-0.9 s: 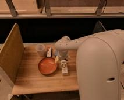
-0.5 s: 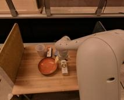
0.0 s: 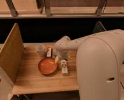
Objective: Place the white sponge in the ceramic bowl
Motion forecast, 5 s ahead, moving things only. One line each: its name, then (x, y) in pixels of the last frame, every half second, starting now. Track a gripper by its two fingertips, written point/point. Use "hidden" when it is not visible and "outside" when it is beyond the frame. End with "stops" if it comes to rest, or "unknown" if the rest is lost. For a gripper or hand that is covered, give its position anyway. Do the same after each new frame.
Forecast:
robot's right gripper: (68, 61)/(56, 64) (68, 61)/(56, 64) (68, 61)/(56, 64) (72, 59)/(60, 60) (75, 56)/(63, 56) (73, 52)/(61, 53) (69, 47)/(59, 51) (68, 47)/(59, 52) (65, 48)/(56, 52) (63, 51)/(54, 54) (62, 53)/(54, 55)

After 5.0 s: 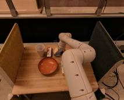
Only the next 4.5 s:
blue sponge: (59, 53) (60, 52) (59, 51) (58, 48) (55, 46) (52, 46) (50, 51) (51, 57) (51, 59) (51, 59)
robot's right gripper: (62, 53)/(54, 55) (59, 53)/(57, 54) (58, 52)/(58, 52) (59, 47)/(58, 47) (55, 44)/(55, 44) (53, 44)/(52, 45) (51, 50)/(50, 50) (52, 55)/(51, 56) (54, 57)/(49, 59) (57, 55)/(46, 60)

